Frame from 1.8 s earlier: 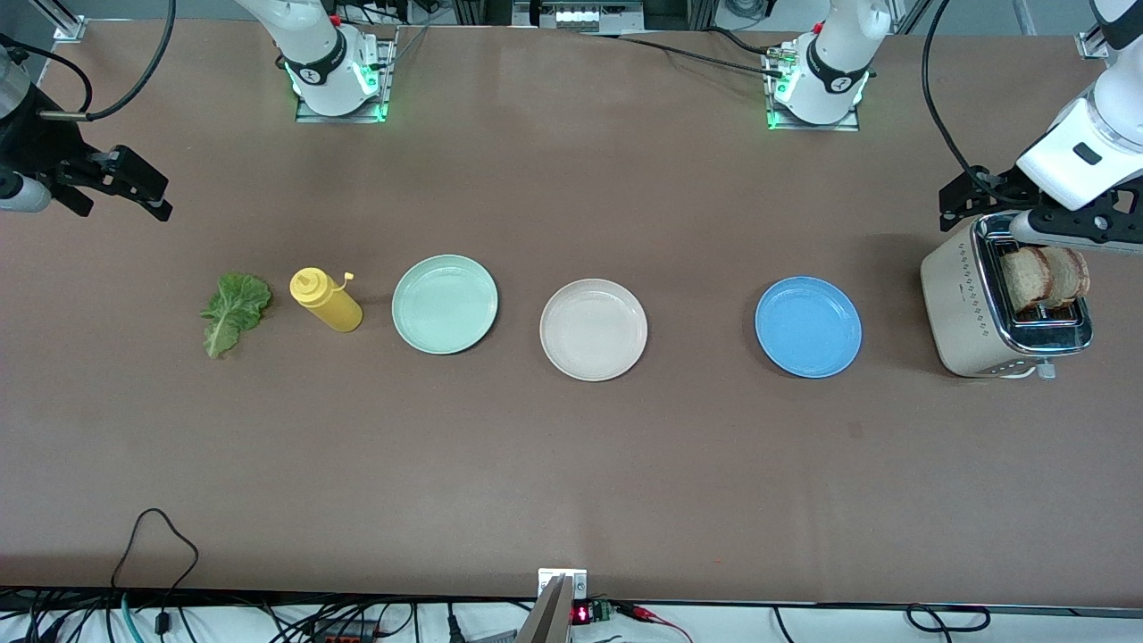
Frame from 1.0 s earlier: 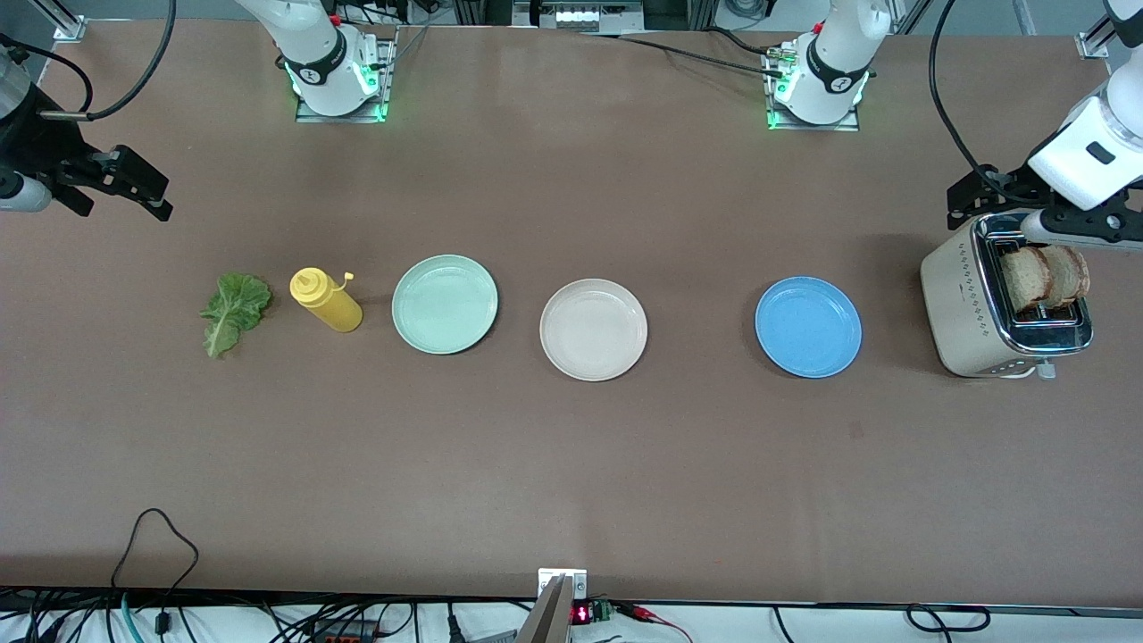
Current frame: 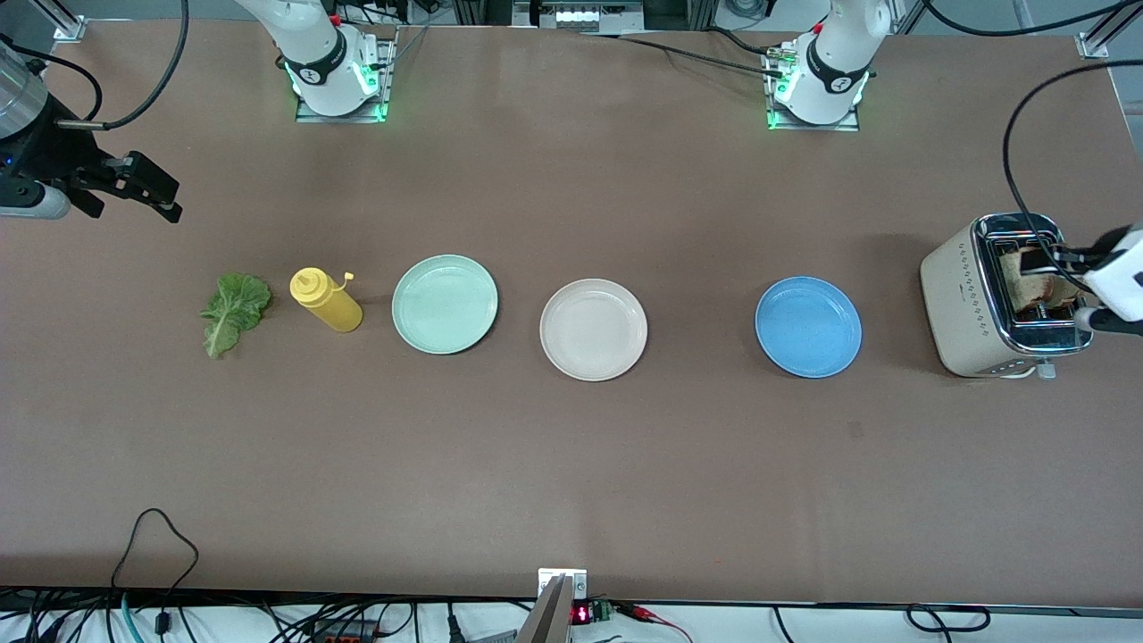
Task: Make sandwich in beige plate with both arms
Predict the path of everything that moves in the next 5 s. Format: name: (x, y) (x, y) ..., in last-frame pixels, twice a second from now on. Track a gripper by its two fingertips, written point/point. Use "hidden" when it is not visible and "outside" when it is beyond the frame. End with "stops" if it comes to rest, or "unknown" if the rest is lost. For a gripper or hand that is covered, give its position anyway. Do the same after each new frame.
bread slice: (1023, 279) (1023, 279) (1023, 279) (1036, 273) (1057, 263) (1045, 254) (870, 249) (747, 268) (656, 303) (607, 323) (604, 326)
robot's left gripper: (1024, 267)/(1094, 272) (1034, 281)/(1096, 289) (1016, 269)/(1069, 276) (1015, 272)/(1035, 275) (1042, 272)/(1048, 273) (1087, 234)/(1094, 235) (903, 239)/(907, 242) (718, 263)/(720, 265) (637, 308)/(638, 310) (615, 317)/(616, 319) (613, 314)/(623, 325)
robot's right gripper: (102, 212)/(173, 217) (103, 213)/(174, 218) (105, 213)/(176, 218) (105, 213)/(177, 218) (106, 213)/(177, 218) (105, 213)/(177, 218) (106, 213)/(177, 218) (109, 216)/(181, 217) (148, 233)/(210, 217) (170, 269)/(215, 234) (208, 298)/(240, 250)

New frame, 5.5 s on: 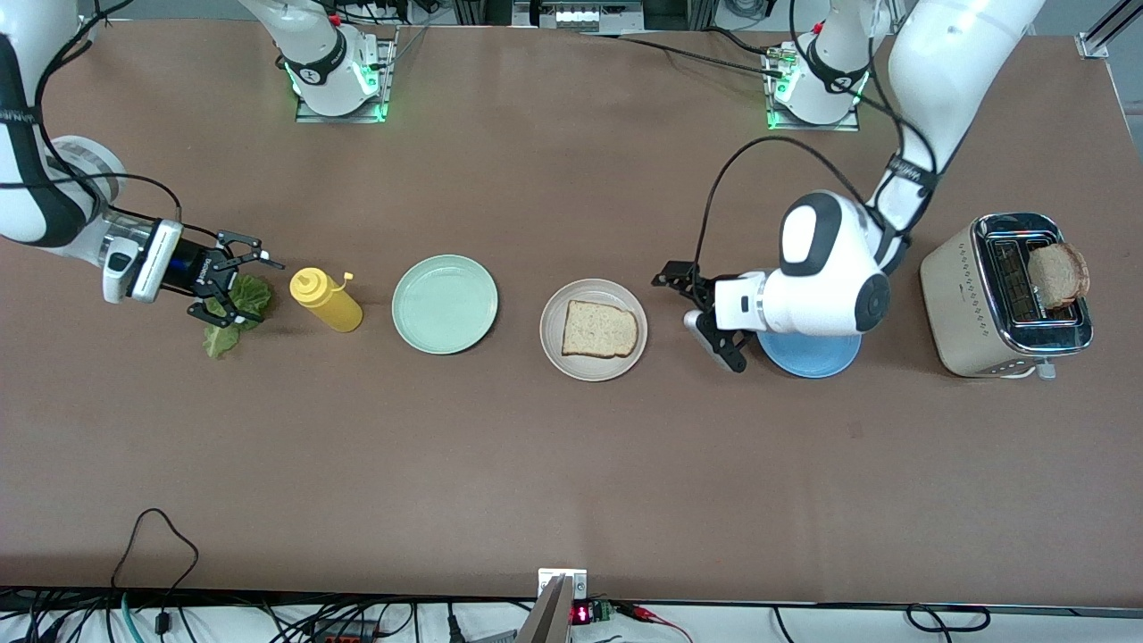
yellow mustard bottle: (327, 300) (327, 300) (328, 300) (334, 300) (339, 300) (339, 317) (353, 335) (380, 352) (420, 353) (453, 348) (486, 337)
robot's left gripper: (657, 281)/(686, 314) (754, 252)/(798, 291) (863, 237)/(921, 275) (922, 264)/(998, 279) (932, 243)/(1002, 255) stops
robot's right gripper: (264, 318)/(283, 270) (286, 321)/(302, 274) (308, 331)/(321, 286) (337, 329)/(347, 282) (350, 326)/(358, 281) (357, 332)/(362, 303) (368, 361)/(376, 331) (387, 380)/(396, 351) (431, 379)/(437, 358) (463, 371)/(467, 353) (488, 362)/(489, 343)

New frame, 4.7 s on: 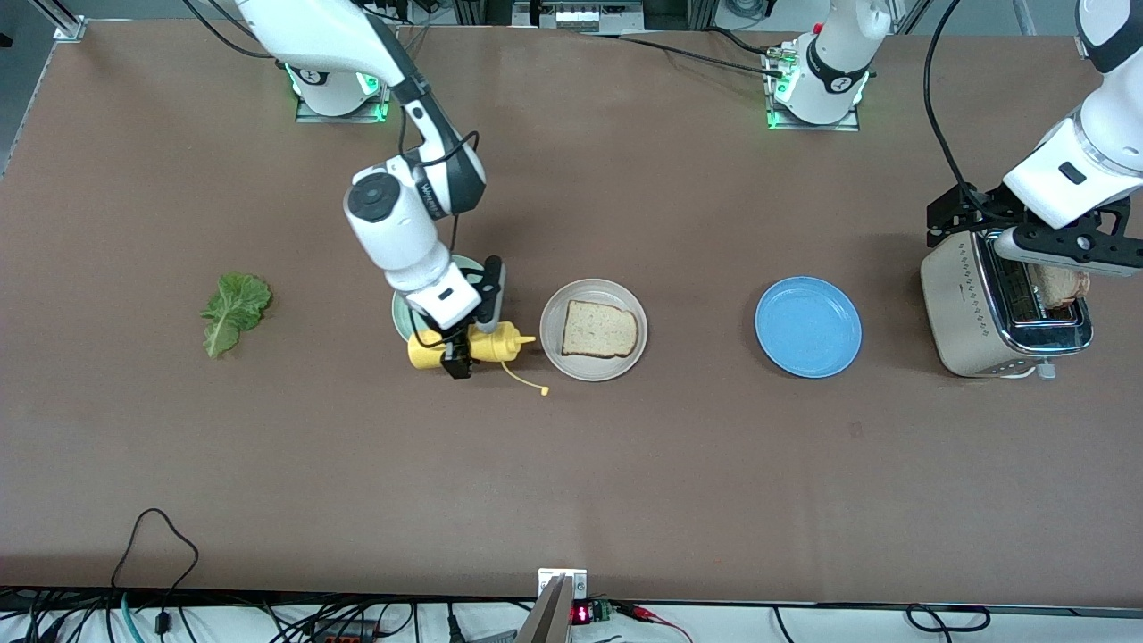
yellow mustard bottle: (466, 347) (498, 331) (506, 328) (510, 327) (516, 327) (469, 328) (415, 330) (364, 320) (331, 307) stops
robot's right gripper: (473, 370)/(476, 352) (499, 356)/(499, 338) (502, 356)/(499, 338) (507, 353)/(503, 337) (514, 354)/(510, 337) (475, 356)/(474, 335) (409, 357)/(411, 334) (381, 346)/(385, 324) (346, 324)/(349, 302) (352, 316)/(355, 296) (356, 312)/(358, 292)

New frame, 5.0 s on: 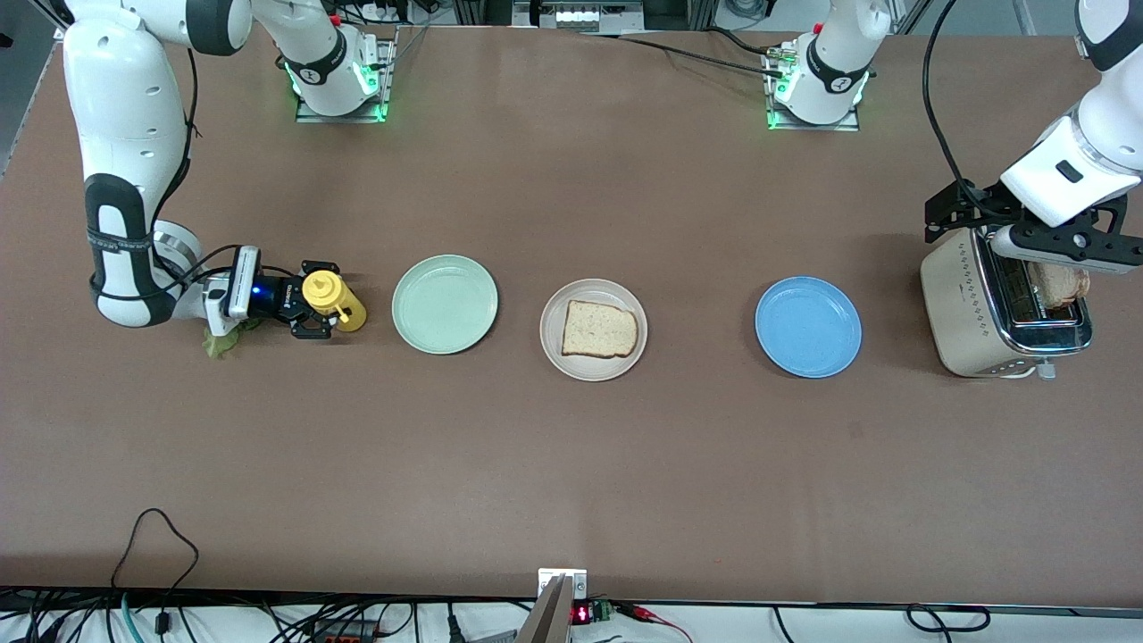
robot's right gripper: (356, 312)/(358, 292) (346, 315)/(350, 284) (318, 325)/(326, 278) (280, 316)/(286, 269) (223, 318)/(234, 270) (175, 325)/(205, 285) (159, 322)/(207, 302) (170, 327)/(222, 321) (182, 331)/(229, 328) (212, 336)/(221, 336) (203, 336)/(205, 335)

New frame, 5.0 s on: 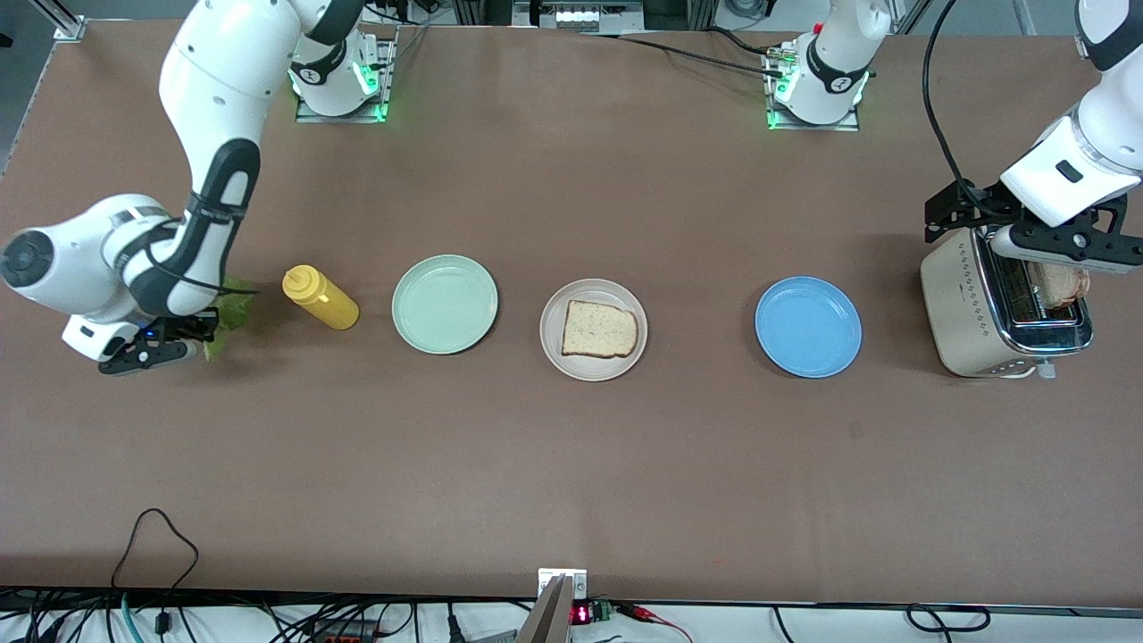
green lettuce leaf: (222, 313) (198, 304) (244, 309) (363, 315) (489, 322) (578, 326) (588, 330) stops
robot's left gripper: (930, 237)/(1001, 249) (930, 237)/(1001, 249) (930, 237)/(1001, 249) (930, 237)/(1001, 248) (930, 237)/(1001, 248) (930, 237)/(1002, 248) (930, 237)/(1002, 248) (930, 237)/(1002, 248) (931, 226)/(1001, 237) (1000, 259)/(1065, 262) (1058, 275)/(1118, 278)
robot's right gripper: (205, 337)/(207, 336) (190, 329)/(192, 328) (245, 331)/(247, 329) (369, 328)/(370, 326) (491, 330)/(492, 328) (578, 333)/(579, 331) (598, 341)/(598, 339) (593, 350)/(606, 332) (555, 360)/(591, 318) (519, 343)/(564, 302) (434, 356)/(485, 320)

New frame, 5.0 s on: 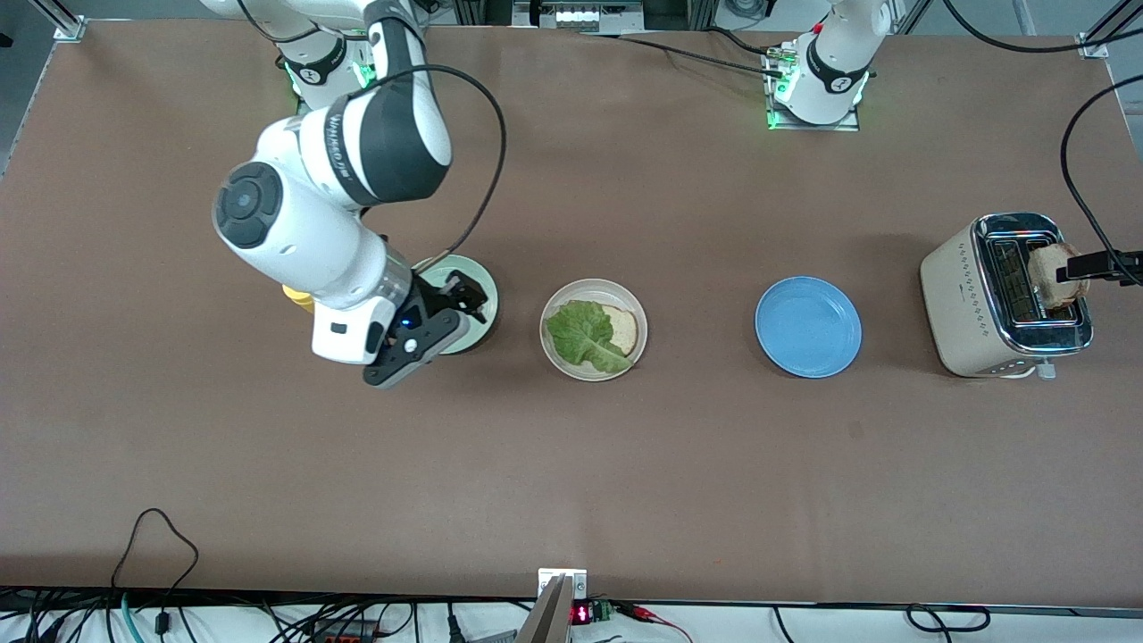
bread slice: (1055, 275) (1055, 272) (1055, 269) (1061, 263) (1075, 247) (976, 253) (866, 261) (715, 286) (615, 324) (593, 321) (591, 318)
robot's left gripper: (1061, 276)/(1120, 279) (1067, 281)/(1110, 290) (1065, 275)/(1072, 277) (1081, 261)/(1088, 263) (1124, 240)/(1132, 243) (1056, 251)/(1063, 255) (884, 253)/(889, 256) (737, 293)/(740, 296) (634, 328)/(637, 330) (614, 321)/(617, 323) (614, 318)/(622, 327)
robot's right gripper: (428, 356)/(480, 320) (366, 344)/(420, 309) (295, 322)/(353, 290) (219, 311)/(280, 280) (154, 290)/(222, 278) (123, 244)/(196, 241) (95, 220)/(169, 221) (100, 219)/(175, 219) (105, 219)/(177, 219) (101, 216)/(175, 216) (93, 216)/(167, 217)

